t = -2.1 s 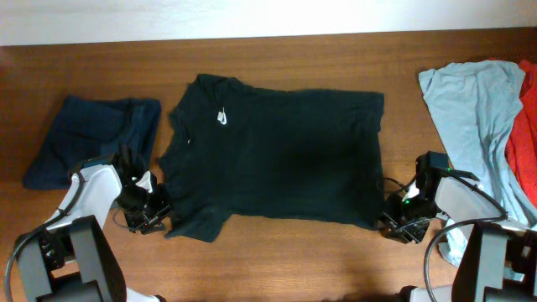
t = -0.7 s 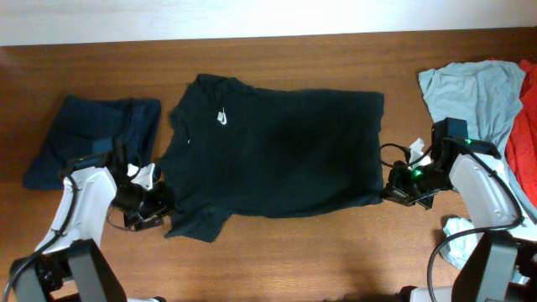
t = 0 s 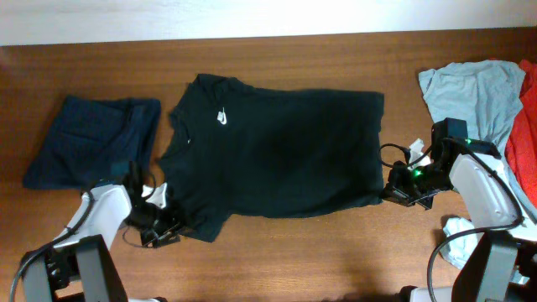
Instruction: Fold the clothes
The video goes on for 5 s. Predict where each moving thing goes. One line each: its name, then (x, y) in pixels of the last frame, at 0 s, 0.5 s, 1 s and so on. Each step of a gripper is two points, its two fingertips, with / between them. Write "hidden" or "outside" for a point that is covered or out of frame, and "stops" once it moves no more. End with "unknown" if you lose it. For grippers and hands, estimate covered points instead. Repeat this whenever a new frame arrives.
dark green T-shirt with white logo: (270, 152) (270, 152) (271, 153) (272, 154) (271, 140) stops
robot's left gripper: (180, 237)/(196, 227) (194, 237)/(212, 229) (202, 234)/(202, 234) (197, 218)/(197, 218) (185, 184)/(185, 184) (188, 157)/(188, 157) (167, 158)/(195, 158) (166, 171)/(192, 171) (178, 174)/(195, 174) (178, 172)/(196, 171) (182, 175)/(195, 174)
robot's right gripper: (381, 196)/(382, 196) (381, 196)/(382, 196) (381, 196)/(382, 196) (385, 193)/(386, 193) (386, 160)/(386, 160) (385, 144)/(385, 144) (373, 143)/(391, 153) (371, 157)/(390, 168) (371, 157)/(390, 168) (374, 158)/(384, 164) (353, 167)/(353, 167)

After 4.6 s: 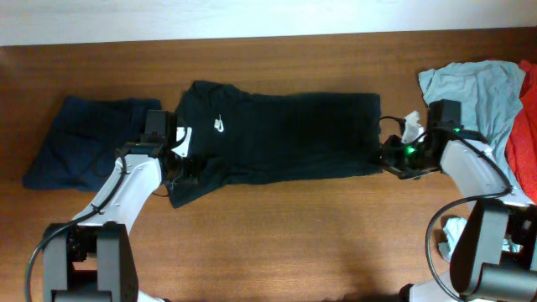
dark green T-shirt with white logo: (269, 138) (269, 138) (268, 138) (268, 138) (267, 138) (266, 138) (265, 139) (264, 140) (264, 141) (265, 144) (273, 158)
robot's left gripper: (178, 171)/(196, 171) (181, 174)/(196, 173) (177, 199)/(200, 195) (176, 205)/(198, 194) (167, 204)/(188, 192) (154, 204)/(176, 189) (168, 198)/(168, 198) (163, 201)/(163, 201) (163, 201)/(163, 201) (163, 201)/(163, 201) (162, 208)/(162, 208)
robot's right gripper: (370, 159)/(377, 163) (352, 171)/(354, 172) (354, 180)/(368, 188) (368, 182)/(382, 192) (368, 182)/(382, 192) (368, 183)/(382, 193) (367, 184)/(384, 196) (366, 168)/(380, 182) (370, 170)/(378, 178) (376, 174)/(376, 175) (403, 200)/(403, 200)

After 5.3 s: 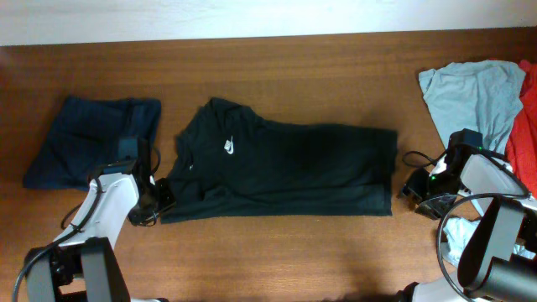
robot's left gripper: (156, 214)/(165, 209) (151, 208)/(168, 199) (184, 186)/(201, 186) (195, 188)/(208, 191) (200, 186)/(210, 189) (208, 165)/(208, 165) (209, 158)/(209, 158) (199, 160)/(217, 165) (209, 178)/(215, 179) (214, 164)/(214, 164) (205, 168)/(219, 172)

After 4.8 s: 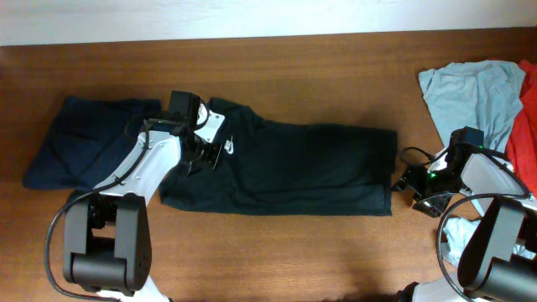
robot's left gripper: (207, 154)/(222, 159) (209, 177)/(209, 177) (208, 144)/(208, 144) (206, 179)/(212, 180) (203, 168)/(206, 168) (197, 155)/(207, 157) (195, 182)/(206, 183) stops
robot's right gripper: (393, 189)/(413, 206) (393, 190)/(413, 207) (393, 190)/(413, 207) (393, 189)/(413, 207) (393, 189)/(413, 207) (392, 189)/(412, 206) (373, 193)/(390, 206) (365, 199)/(379, 211) (368, 200)/(368, 201) (365, 196)/(365, 196) (377, 169)/(378, 170)

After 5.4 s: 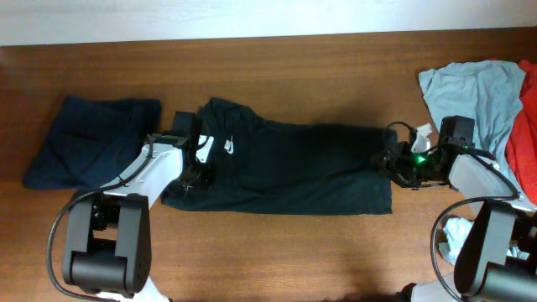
robot's right gripper: (371, 160)/(379, 169) (371, 181)/(372, 182) (371, 165)/(372, 165) (360, 172)/(361, 173) (361, 169)/(361, 170) (361, 157)/(362, 157) (371, 167)/(371, 167) (358, 144)/(359, 144) (310, 183)/(311, 183) (272, 197)/(273, 196) (266, 181)/(268, 180)

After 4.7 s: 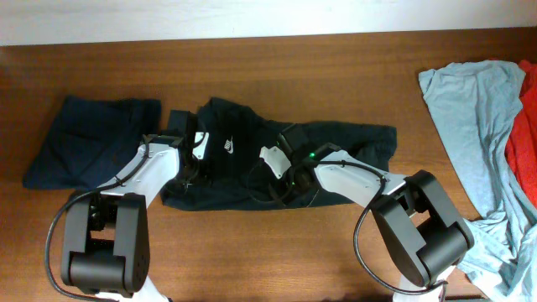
robot's right gripper: (271, 197)/(272, 196) (267, 179)/(270, 177) (258, 192)/(268, 182) (261, 195)/(263, 193) (265, 172)/(269, 169) (292, 174)/(297, 170) (288, 186)/(289, 185) (299, 188)/(301, 187) (278, 193)/(279, 193) (294, 172)/(294, 172) (303, 163)/(307, 162)

